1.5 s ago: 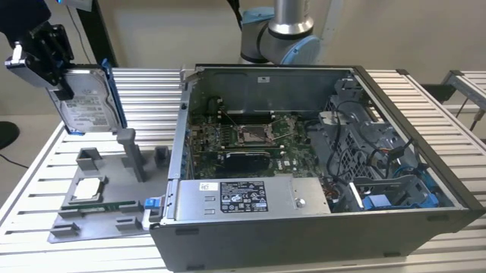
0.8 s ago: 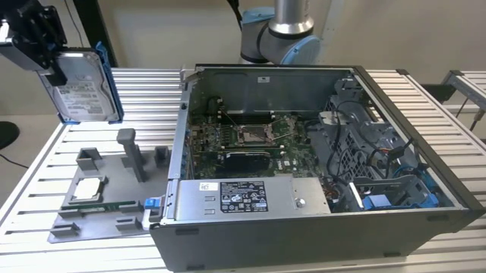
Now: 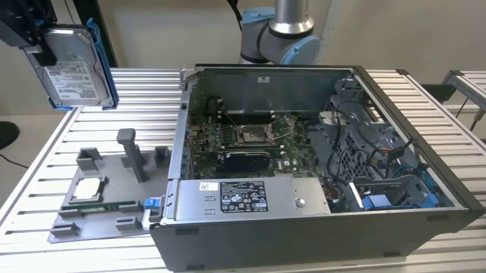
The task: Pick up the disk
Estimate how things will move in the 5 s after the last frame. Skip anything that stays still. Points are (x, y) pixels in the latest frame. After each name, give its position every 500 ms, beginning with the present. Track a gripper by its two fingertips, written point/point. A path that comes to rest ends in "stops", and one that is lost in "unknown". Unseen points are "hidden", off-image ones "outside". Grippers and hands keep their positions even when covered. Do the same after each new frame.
hard disk in blue caddy: (73, 67) (68, 56) (63, 46) (58, 35) (69, 35) (81, 35) (95, 35) (111, 35) (124, 35) (136, 37) (147, 38)
gripper: (53, 59)/(53, 59) (46, 45)/(46, 45) (39, 30)/(39, 30) (35, 22)/(35, 22) (43, 23)/(43, 23) (60, 23)/(60, 23) (77, 23)/(77, 23) (93, 24)/(93, 24) (110, 24)/(110, 24) (124, 25)/(124, 25) (133, 27)/(133, 27)

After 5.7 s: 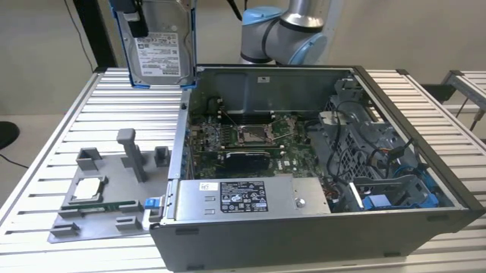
hard disk in blue caddy: (158, 41) (165, 44) (173, 47) (181, 49) (188, 52) (195, 55) (201, 59) (209, 65) (217, 69) (225, 73) (234, 77)
gripper: (145, 31)/(145, 31) (152, 35)/(152, 35) (160, 38)/(160, 38) (168, 42)/(168, 42) (176, 45)/(176, 45) (184, 49)/(184, 49) (190, 54)/(190, 54) (196, 59)/(196, 59) (204, 63)/(204, 63) (212, 67)/(212, 67) (221, 71)/(221, 71)

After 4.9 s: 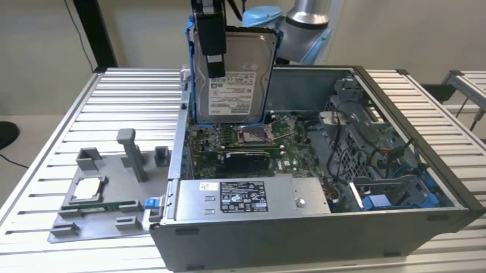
hard disk in blue caddy: (232, 76) (242, 80) (252, 84) (263, 88) (273, 91) (285, 96) (298, 101) (311, 106) (323, 110) (334, 114) (345, 118)
gripper: (219, 70)/(219, 70) (228, 74)/(228, 74) (238, 78)/(238, 78) (249, 81)/(249, 81) (260, 86)/(260, 86) (273, 91)/(273, 91) (286, 96)/(286, 96) (297, 101)/(297, 101) (306, 107)/(306, 107) (315, 113)/(315, 113) (327, 117)/(327, 117)

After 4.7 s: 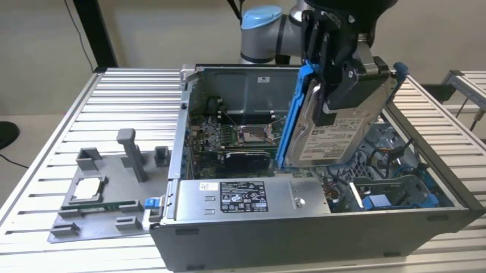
hard disk in blue caddy: (339, 116) (349, 120) (359, 124) (370, 126) (380, 128) (390, 130) (401, 131) (412, 132) (422, 134) (430, 135) (436, 136)
gripper: (320, 114)/(320, 114) (332, 118)/(332, 118) (341, 122)/(341, 122) (351, 124)/(351, 124) (362, 126)/(362, 126) (373, 128)/(373, 128) (384, 129)/(384, 129) (395, 131)/(395, 131) (406, 132)/(406, 132) (416, 134)/(416, 134) (423, 135)/(423, 135)

